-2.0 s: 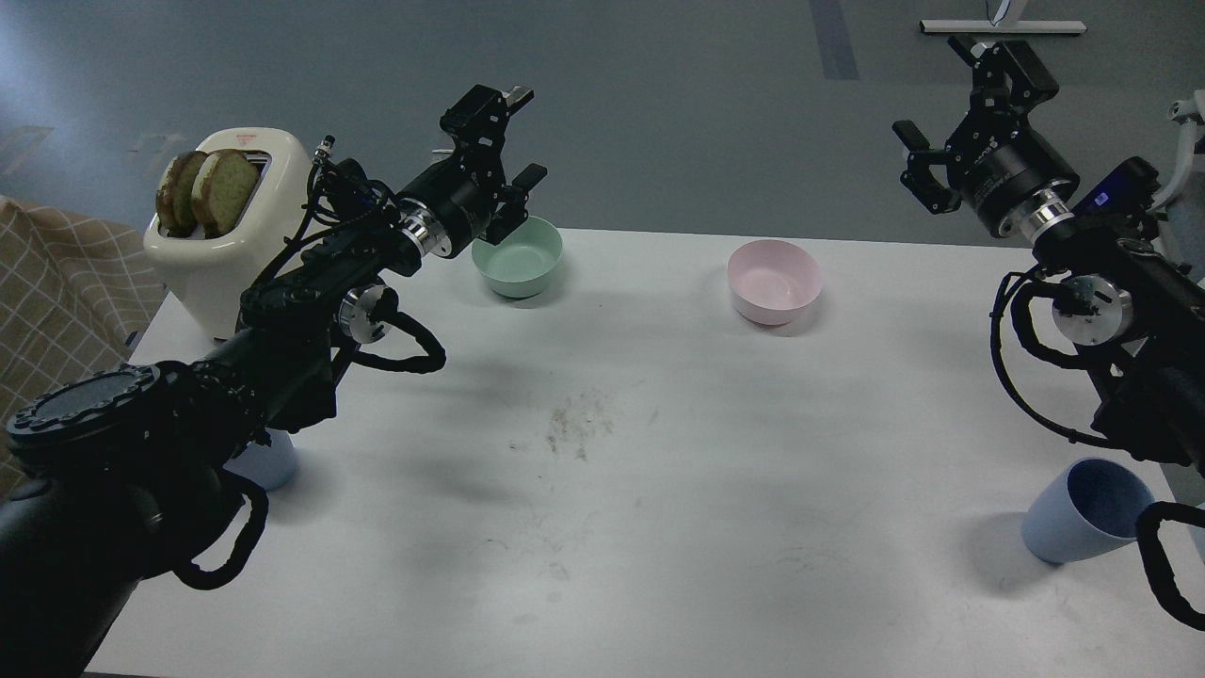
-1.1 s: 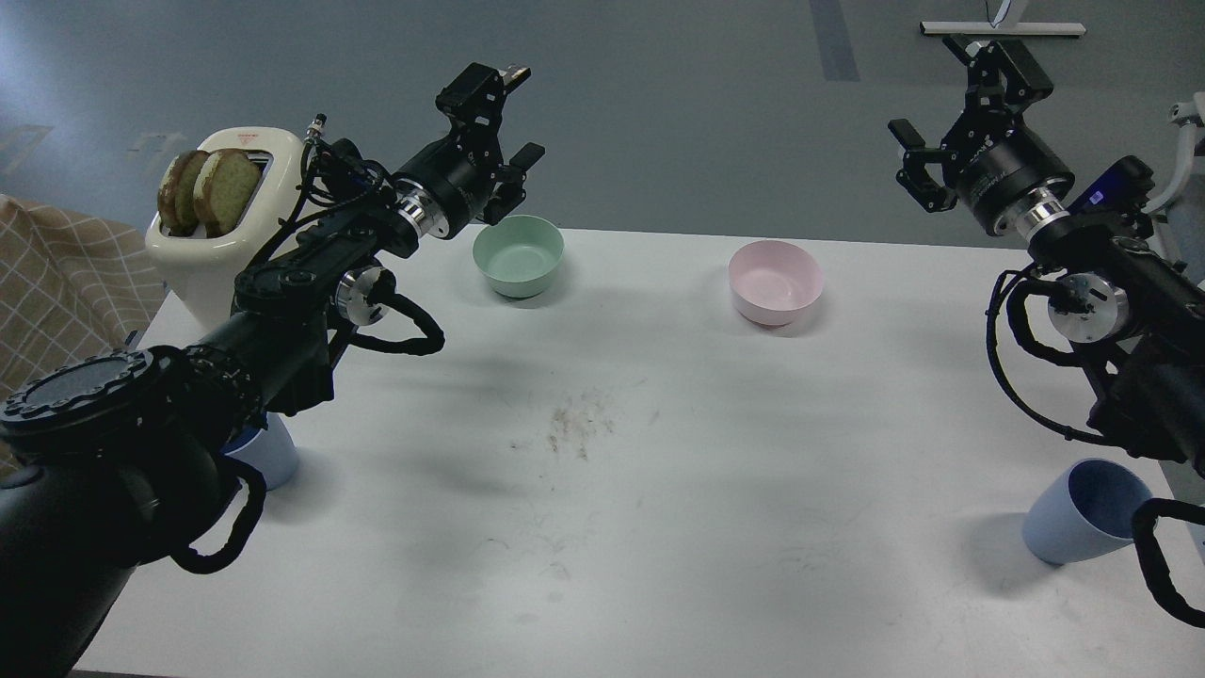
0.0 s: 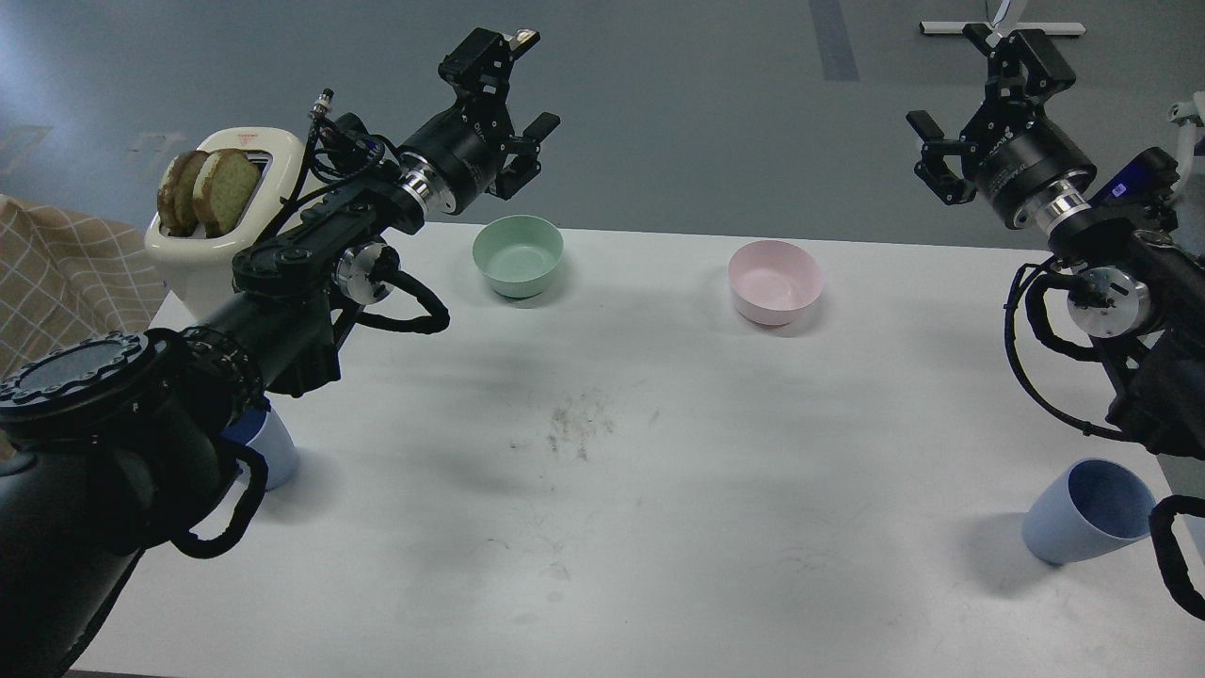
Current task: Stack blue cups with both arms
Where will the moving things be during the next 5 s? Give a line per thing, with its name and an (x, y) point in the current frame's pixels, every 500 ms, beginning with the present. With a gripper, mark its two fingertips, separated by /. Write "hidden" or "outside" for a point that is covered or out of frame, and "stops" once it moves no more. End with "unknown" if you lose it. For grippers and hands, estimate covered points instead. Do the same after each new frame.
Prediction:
blue cup: (243, 439) (243, 439) (243, 439) (243, 439) (243, 439) (243, 439) (243, 439) (239, 440) (278, 388) (446, 344) (653, 396)
robot's left gripper: (527, 36)/(548, 113) (540, 32)/(562, 110) outside/(564, 79) (482, 83)/(445, 105) (307, 258)/(253, 238) (254, 387)/(196, 371) (247, 410)/(192, 397) (215, 419)/(215, 419) (234, 383)/(234, 383) (485, 276)/(485, 276) (652, 364)/(652, 364)
robot's right gripper: (972, 31)/(917, 111) (970, 30)/(915, 110) (973, 29)/(917, 110) (981, 28)/(925, 108) (975, 31)/(920, 112) (969, 42)/(916, 121) (971, 49)/(918, 127) (972, 50)/(919, 128) (972, 46)/(918, 125) outside outside

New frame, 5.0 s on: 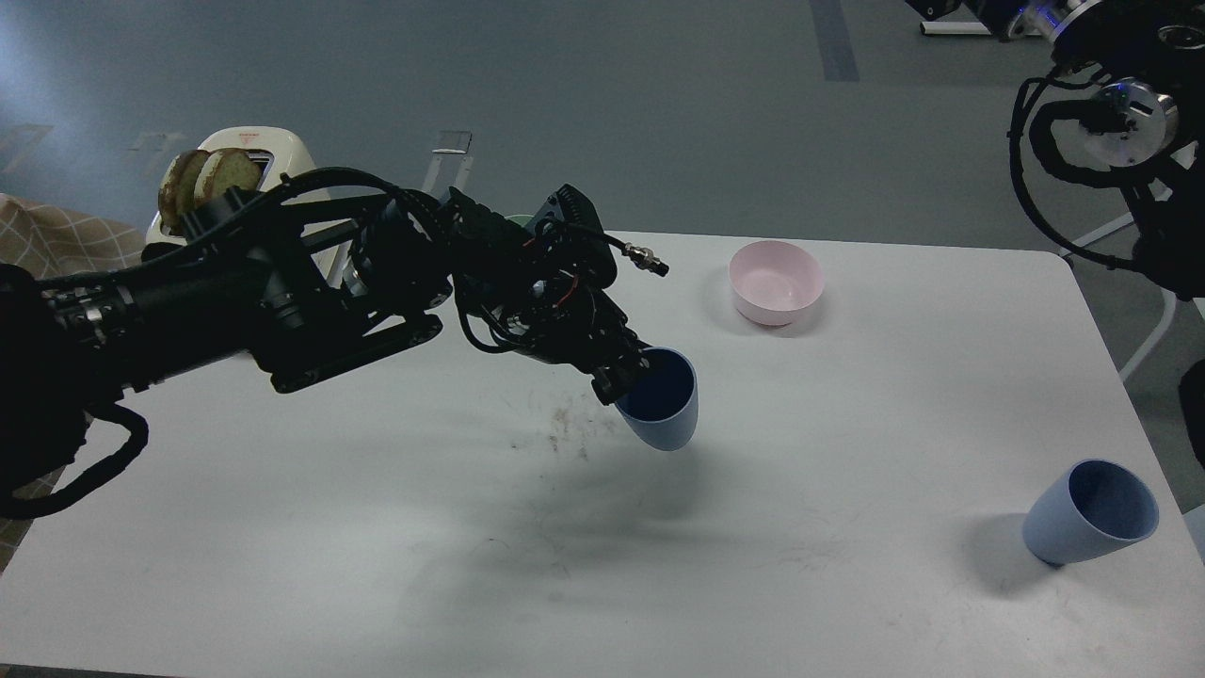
blue cup: (657, 397) (689, 433) (693, 461) (704, 460) stops
blue cup: (1088, 512) (1088, 512) (1088, 512) (1088, 512) (1088, 512) (1088, 512) (1088, 512) (1088, 512) (1089, 514) (1092, 520) (1085, 343)
robot's left gripper: (654, 364)/(654, 364) (691, 405)/(691, 405) (698, 438)/(695, 427) (705, 459)/(687, 393) (750, 333)/(712, 268) outside outside outside/(567, 29) outside/(565, 31) stops
robot's right gripper: outside outside outside outside outside (1105, 24)/(1122, 88) (1138, 360)/outside (1142, 485)/outside (1096, 513)/(1150, 513) (1125, 516)/(1125, 516) (1115, 315)/(1115, 315)

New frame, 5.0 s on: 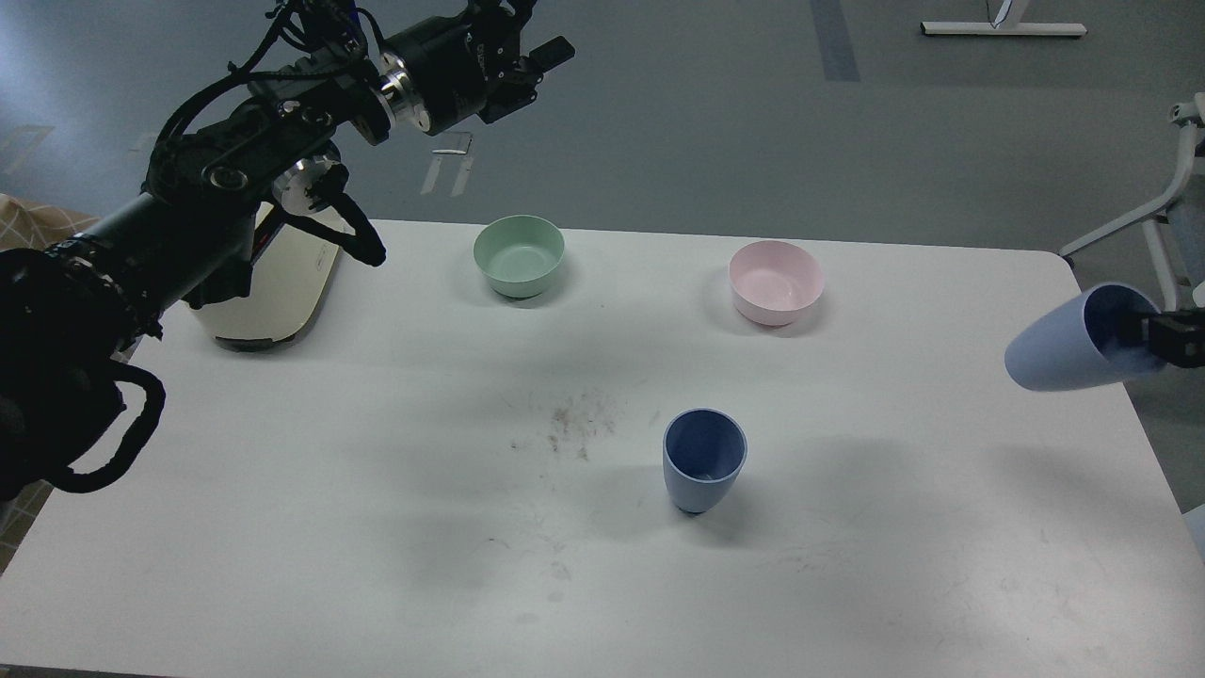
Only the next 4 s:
blue cup: (1084, 339) (853, 234) (768, 314) (738, 389) (730, 407) (725, 413) (700, 429) stops
robot's right gripper: (1110, 311)/(1110, 311) (860, 217)/(860, 217) (728, 304)/(728, 304) (749, 369)/(749, 369) (745, 374)/(745, 374) (739, 383)/(742, 378) (733, 395)/(751, 366) (737, 232)/(792, 183) outside

